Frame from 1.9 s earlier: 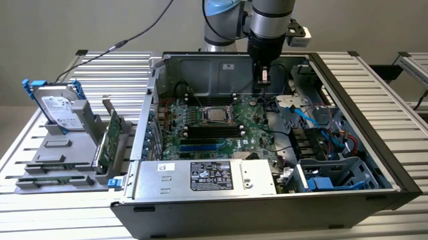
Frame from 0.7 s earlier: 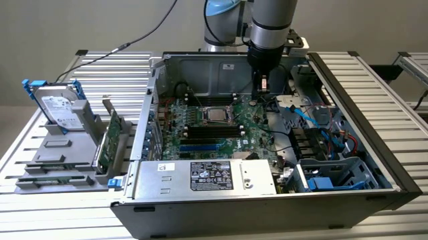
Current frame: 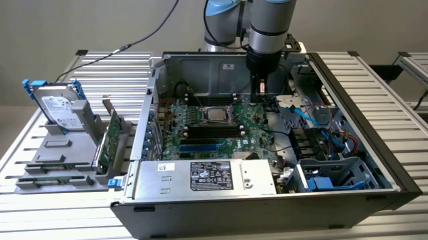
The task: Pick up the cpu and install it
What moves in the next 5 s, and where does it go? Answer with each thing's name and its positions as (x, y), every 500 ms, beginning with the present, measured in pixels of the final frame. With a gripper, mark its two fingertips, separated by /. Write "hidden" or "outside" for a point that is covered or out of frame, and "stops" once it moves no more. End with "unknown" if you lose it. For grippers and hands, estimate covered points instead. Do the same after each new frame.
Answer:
metal CPU socket load plate: (235, 109) (234, 108) (232, 107) (231, 107) (229, 107) (226, 107) (222, 108) (218, 113) stops
gripper: (253, 101)/(253, 101) (249, 101)/(249, 101) (246, 101)/(246, 101) (242, 100)/(242, 100) (237, 100)/(237, 99) (231, 100)/(231, 100) (223, 100)/(223, 100) (217, 100)/(217, 100) (210, 101)/(210, 101) (208, 103)/(208, 103) (206, 106)/(206, 106)

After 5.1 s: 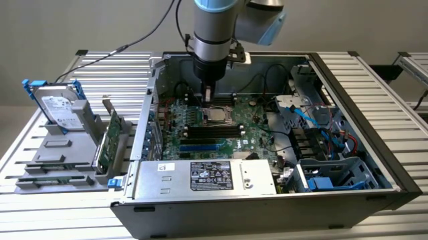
gripper: (206, 106)/(206, 106) (205, 109)/(205, 109) (204, 110)/(204, 109) (204, 111)/(204, 111) (204, 113)/(204, 113) (203, 111)/(203, 111) (198, 111)/(198, 111) (193, 110)/(193, 110) stops

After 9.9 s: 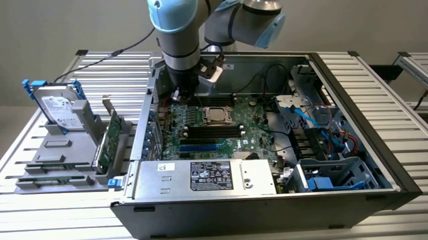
gripper: (191, 99)/(191, 99) (191, 98)/(191, 98) (192, 96)/(192, 96) (193, 96)/(193, 96) (195, 96)/(195, 95) (198, 95)/(198, 95) stops

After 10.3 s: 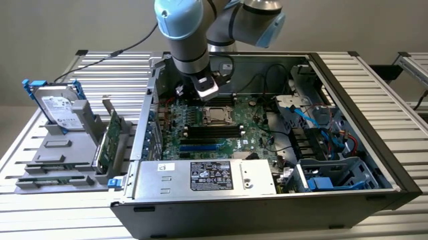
thin metal socket lever: (208, 99) (209, 99) (210, 100) (210, 100) (211, 101) (212, 102) (213, 103) stops

